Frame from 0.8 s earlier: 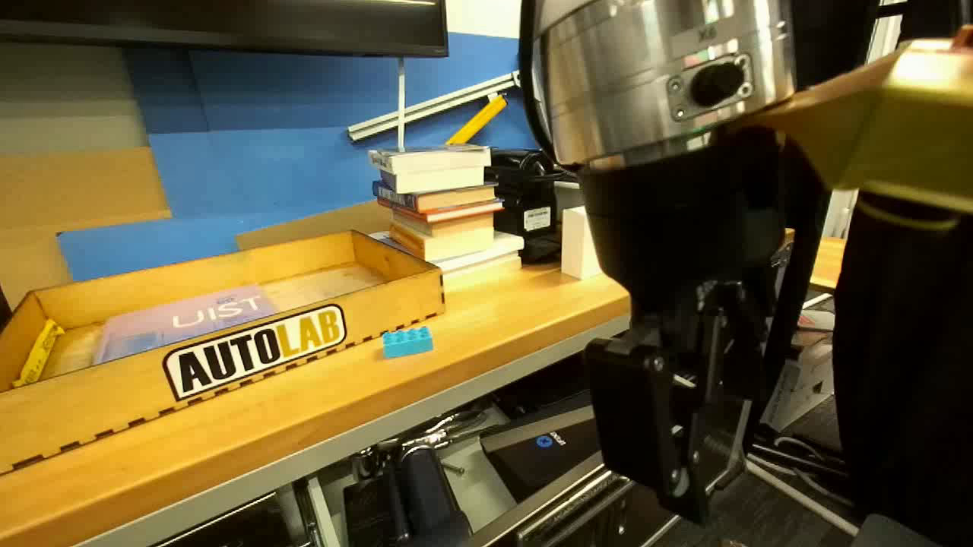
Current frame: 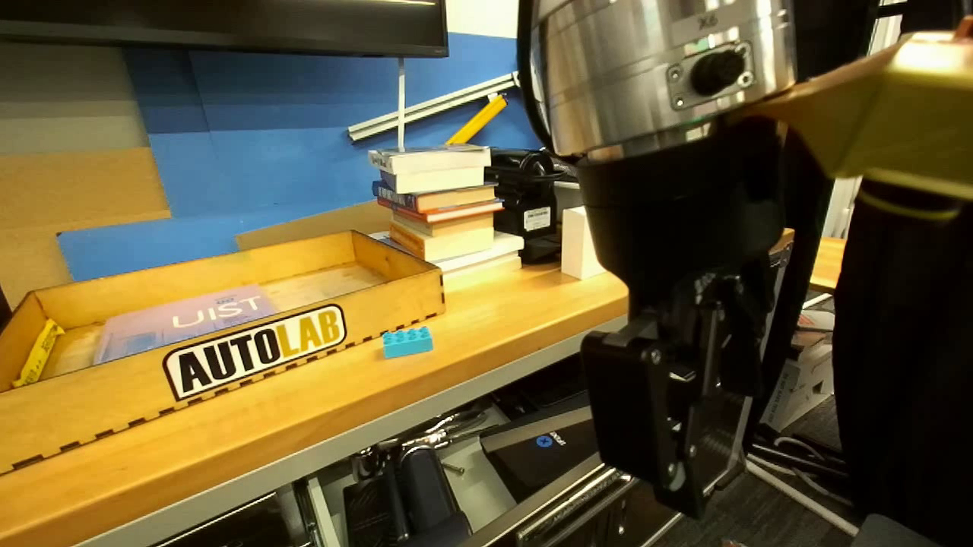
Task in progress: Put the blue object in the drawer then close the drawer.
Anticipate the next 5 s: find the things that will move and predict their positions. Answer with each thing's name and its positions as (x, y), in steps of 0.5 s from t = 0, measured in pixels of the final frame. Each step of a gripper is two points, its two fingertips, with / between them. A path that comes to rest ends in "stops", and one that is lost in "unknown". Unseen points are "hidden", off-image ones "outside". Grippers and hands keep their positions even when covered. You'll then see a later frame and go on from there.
blue toy brick: (407, 342) (407, 342) (407, 342) (407, 342) (407, 342) (407, 342) (406, 346) (434, 372) (484, 407) (513, 425) (541, 443)
gripper: (737, 387)/(682, 490) (655, 323)/(589, 390) (511, 261)/(445, 290) (446, 302)/(382, 326) (443, 316)/(380, 334) (434, 325)/(372, 341) (426, 336)/(380, 347) (446, 356)/(396, 371) (533, 410)/(478, 424) (591, 420)/(519, 422) (644, 454)/(562, 455)

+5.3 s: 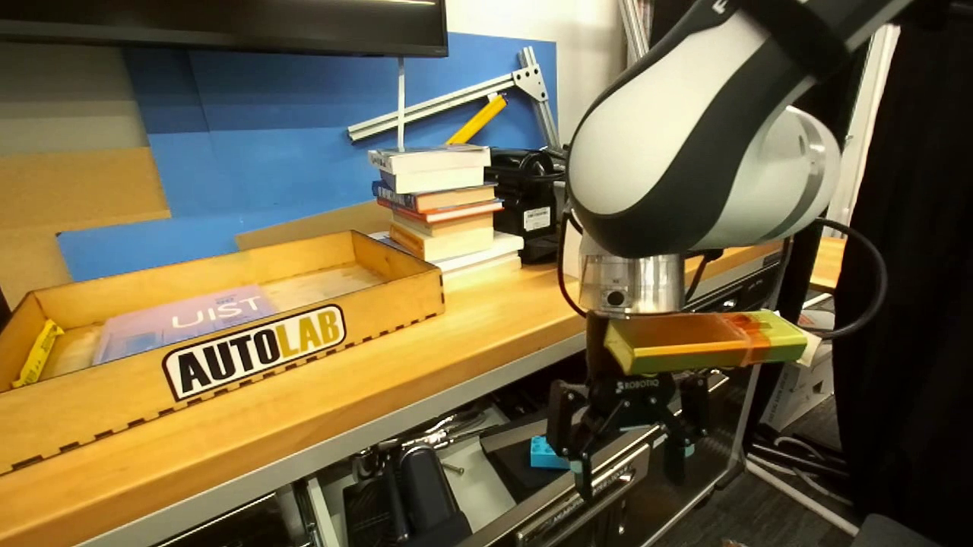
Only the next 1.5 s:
black tool drawer: (520, 462) (496, 465) (472, 469) (456, 471)
gripper: (670, 480)/(588, 495) (628, 526)/outside (582, 512)/(508, 534) (545, 468)/(476, 469)

